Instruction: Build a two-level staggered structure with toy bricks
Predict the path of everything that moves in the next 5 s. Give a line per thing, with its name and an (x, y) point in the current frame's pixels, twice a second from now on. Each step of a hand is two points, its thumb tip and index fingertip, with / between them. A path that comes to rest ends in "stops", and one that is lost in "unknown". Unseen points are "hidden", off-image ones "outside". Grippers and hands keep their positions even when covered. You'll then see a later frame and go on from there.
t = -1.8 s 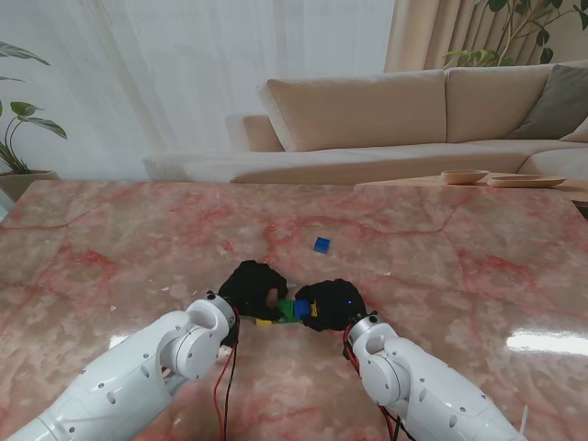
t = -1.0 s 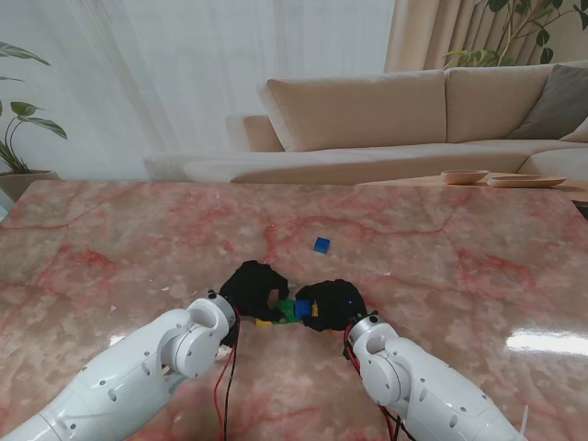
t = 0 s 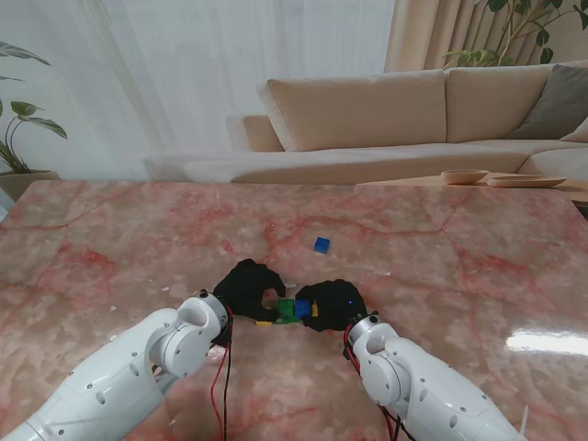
left robot hand: (277, 316)/(283, 295) (280, 314)/(282, 298) (284, 306)/(285, 294) (286, 301)/(286, 292) (284, 306)/(286, 302) (284, 311)/(288, 305) (285, 312)/(289, 307) (286, 311)/(290, 306) (285, 311)/(290, 306) (284, 312)/(288, 307) (289, 308)/(294, 294)

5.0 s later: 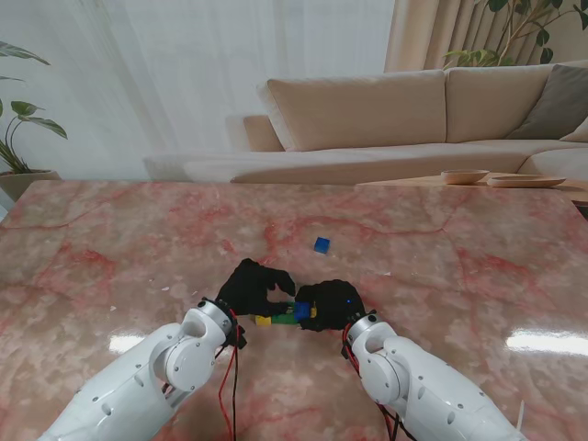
small blue brick: (322, 245) (322, 245) (322, 245) (322, 245) (322, 245) (322, 245) (322, 245) (319, 246) (310, 248) (293, 255) (284, 259)
left robot hand: (289, 308)/(294, 294) (282, 298)/(284, 285) (286, 273)/(291, 254) (300, 254)/(311, 228) (311, 252)/(324, 225) (325, 255)/(330, 236) (331, 259)/(330, 246) (327, 261)/(325, 250) (318, 263)/(314, 252) (301, 269)/(296, 259) (290, 272)/(287, 259)

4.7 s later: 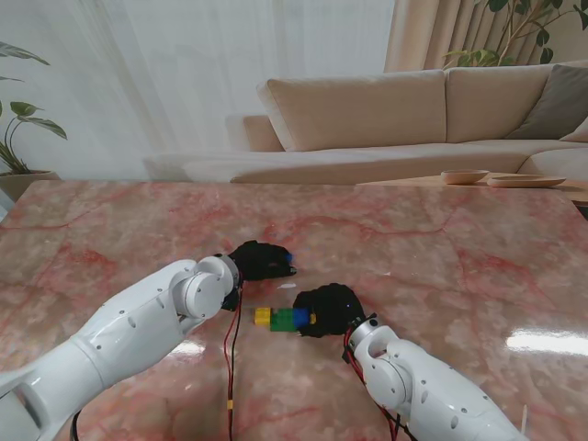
small blue brick: (286, 258) (283, 259) (280, 259) (277, 260) (276, 263) (276, 264) (277, 259) (266, 266) (257, 287) (262, 303) (265, 310)
left robot hand: (295, 271)/(289, 262) (286, 272)/(285, 257) (276, 274)/(281, 252) (267, 275)/(277, 247) (269, 274)/(277, 251) (270, 273)/(277, 254) (273, 268)/(276, 249) (263, 277)/(264, 257) (255, 297)/(255, 277) (258, 312)/(260, 292) (260, 320)/(263, 299)

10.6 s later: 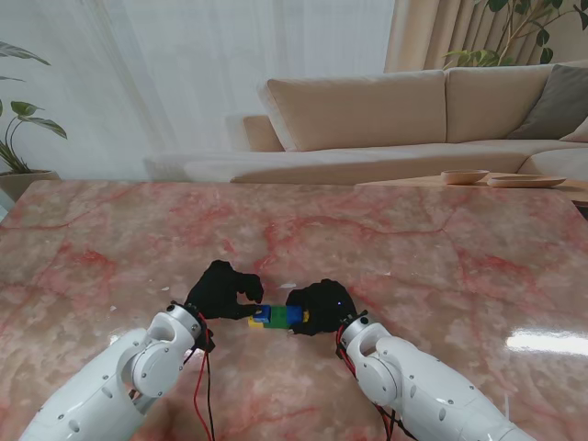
left robot hand: (259, 310)/(259, 301) (261, 313)/(263, 306) (263, 314)/(265, 308) (263, 314)/(266, 309) (263, 314)/(266, 309) (264, 314)/(266, 308) (263, 316)/(268, 302) (261, 313)/(268, 285) (253, 303)/(259, 272) (241, 293)/(245, 264) (228, 283)/(232, 256)
right robot hand: (292, 328)/(288, 304) (292, 329)/(288, 304) (291, 329)/(288, 304) (291, 329)/(288, 304) (292, 329)/(288, 304) (294, 329)/(286, 304) (294, 329)/(284, 303) (293, 328)/(286, 297) (303, 318)/(298, 282) (319, 301)/(314, 265) (335, 283)/(331, 247)

